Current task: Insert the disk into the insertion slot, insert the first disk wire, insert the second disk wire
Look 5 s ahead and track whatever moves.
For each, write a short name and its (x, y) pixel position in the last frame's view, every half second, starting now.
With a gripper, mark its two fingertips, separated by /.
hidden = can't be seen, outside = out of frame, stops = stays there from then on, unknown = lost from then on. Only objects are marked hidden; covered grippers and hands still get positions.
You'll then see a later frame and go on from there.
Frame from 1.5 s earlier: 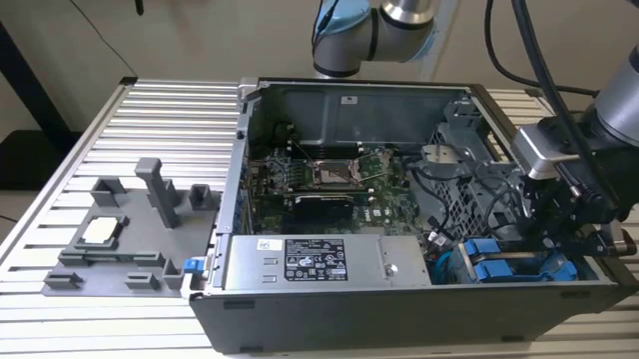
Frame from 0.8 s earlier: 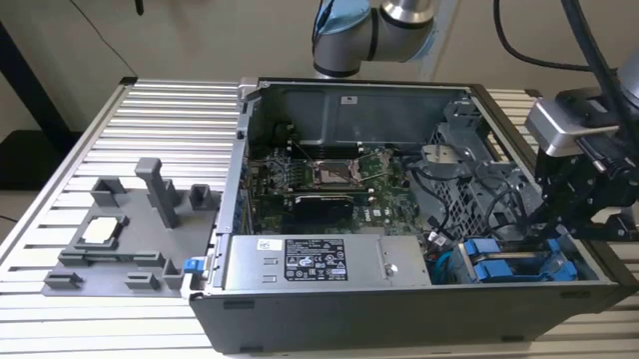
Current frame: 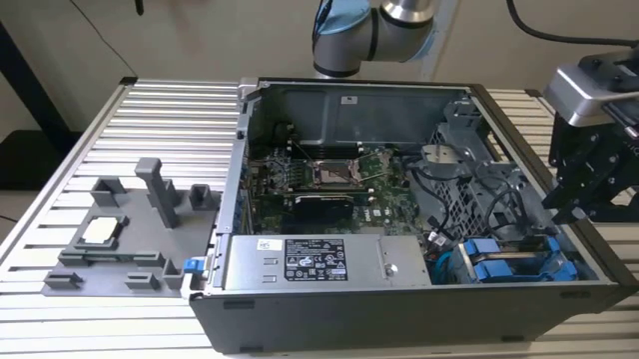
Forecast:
gripper: (554, 204)/(564, 218) (554, 204)/(564, 218) (548, 204)/(557, 218) (539, 193)/(547, 206) (534, 182)/(541, 196) (534, 182)/(541, 195) (528, 180)/(535, 194) (514, 179)/(521, 192) (502, 172)/(508, 185) (496, 170)/(502, 183) (490, 170)/(497, 182)

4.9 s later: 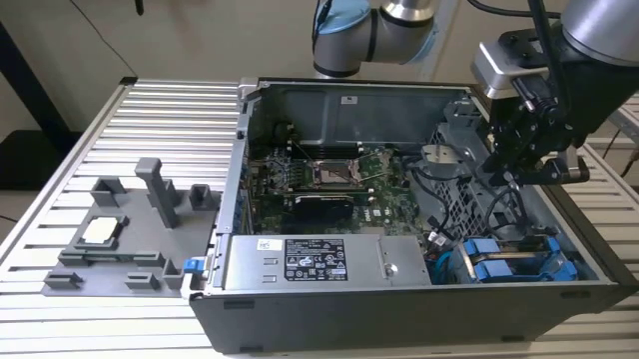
gripper: (491, 169)/(498, 182) (484, 170)/(490, 182) (475, 170)/(481, 183) (468, 171)/(474, 184) (464, 172)/(470, 184) (462, 171)/(468, 183) (461, 169)/(467, 181) (460, 170)/(466, 182) stops

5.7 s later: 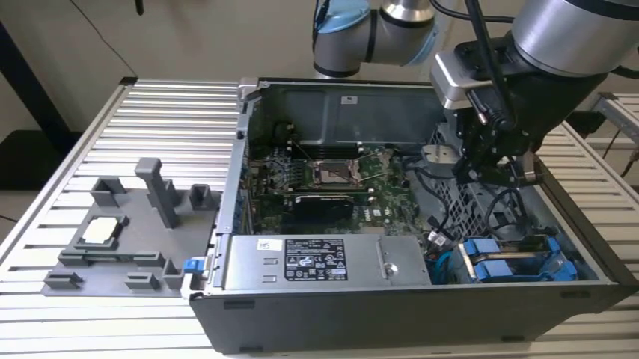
black disk power cable: (432, 188) (439, 191) (445, 193) (451, 195) (457, 197) (461, 199) (466, 202) stops
gripper: (462, 174)/(464, 179) (470, 176)/(472, 180) (480, 180)/(483, 184) (485, 187)/(487, 191) (491, 194)/(493, 198) (497, 199)/(500, 203) (503, 206)/(506, 211) (504, 214)/(507, 219) stops

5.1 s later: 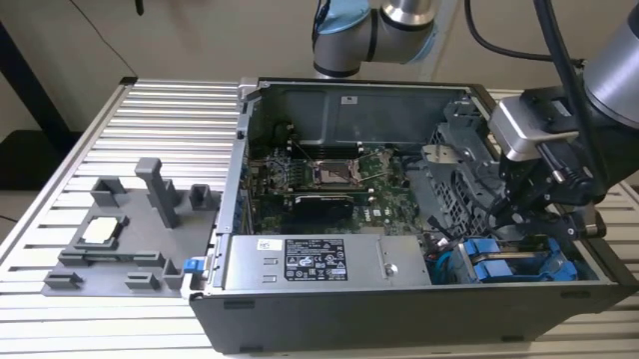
black disk power cable: (469, 205) (472, 206) (475, 208) (477, 209) (479, 210) stops
gripper: (503, 214)/(506, 219) (508, 217)/(511, 221) (516, 220)/(519, 225) (518, 226)/(521, 231) (518, 230)/(520, 234) (519, 231)/(521, 236) (519, 232)/(521, 237) stops

